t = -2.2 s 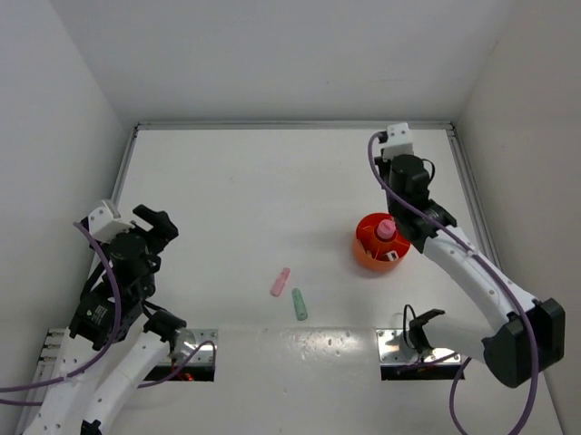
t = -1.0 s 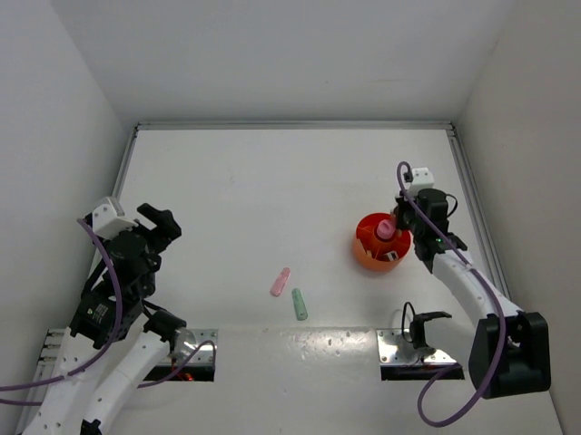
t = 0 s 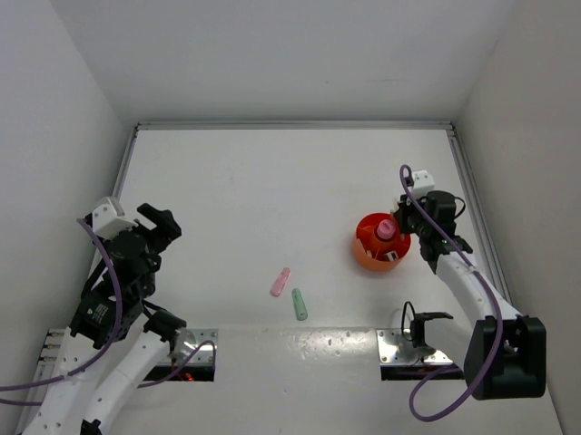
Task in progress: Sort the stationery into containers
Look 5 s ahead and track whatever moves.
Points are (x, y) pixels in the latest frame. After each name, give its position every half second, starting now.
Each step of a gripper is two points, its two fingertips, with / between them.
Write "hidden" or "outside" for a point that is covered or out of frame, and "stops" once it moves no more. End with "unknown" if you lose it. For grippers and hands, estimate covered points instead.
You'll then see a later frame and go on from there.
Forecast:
pink translucent correction tape: (281, 282) (281, 282) (281, 282) (281, 282) (281, 282) (281, 282) (286, 272) (310, 238) (343, 198) (362, 232) (355, 255)
robot's left gripper: (140, 227)/(168, 210) (141, 227)/(169, 210) (147, 223)/(174, 209) (244, 242)/(266, 249) (273, 262)/(295, 276) (277, 267)/(289, 275) (284, 269)/(290, 272) (316, 210)/(322, 212) (343, 179)/(349, 182) (365, 217)/(371, 220) (357, 246)/(363, 250)
robot's right gripper: (397, 213)/(397, 213) (396, 218)/(398, 217) (397, 218)/(404, 216) (387, 188)/(411, 176) (381, 196)/(382, 196) (381, 198)/(382, 197) (379, 199)/(386, 195) (388, 196)/(394, 193) (399, 189)/(405, 186) (400, 201)/(405, 199) (407, 206)/(409, 206)

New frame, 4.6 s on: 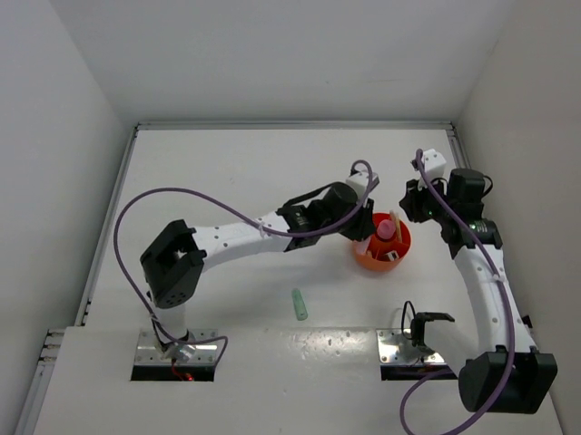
pink translucent correction tape: (365, 240) (353, 258) (350, 262) (350, 262) (351, 250) (352, 243) hidden hidden hidden hidden hidden
robot's left gripper: (368, 223)/(374, 226) (355, 247)/(361, 250) (352, 245)/(359, 248) (353, 246)/(359, 249) (356, 240)/(363, 243) (354, 210)/(361, 213) (364, 175)/(370, 177) (372, 180)/(378, 182) (376, 195)/(382, 197) (374, 199)/(387, 203) (357, 201)/(359, 201)
robot's right gripper: (401, 201)/(406, 199) (409, 204)/(409, 204) (412, 203)/(412, 203) (412, 203)/(412, 203) (412, 203)/(412, 203) (412, 204)/(412, 204) (413, 206)/(413, 206) (415, 206)/(415, 206) (416, 206)/(416, 206) (417, 206)/(417, 206) (404, 208)/(430, 204)

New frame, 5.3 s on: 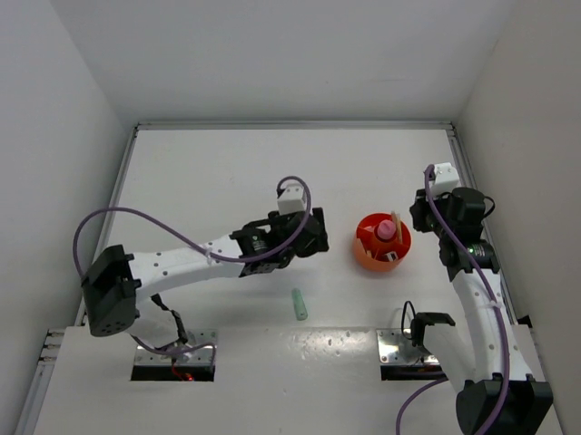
green translucent correction tape: (300, 304) (300, 304) (300, 304) (300, 304) (306, 294) (337, 222) (362, 179) (376, 196) (375, 210) (376, 220) (375, 225)
robot's left gripper: (298, 235)/(325, 234) (291, 280)/(308, 279) (288, 293)/(307, 289) (289, 297)/(306, 293) (299, 290)/(307, 289) (342, 184)/(351, 183) (363, 170)/(370, 171) (379, 184)/(384, 186) (377, 200)/(382, 202) (377, 209)/(383, 211) (373, 207)/(379, 209)

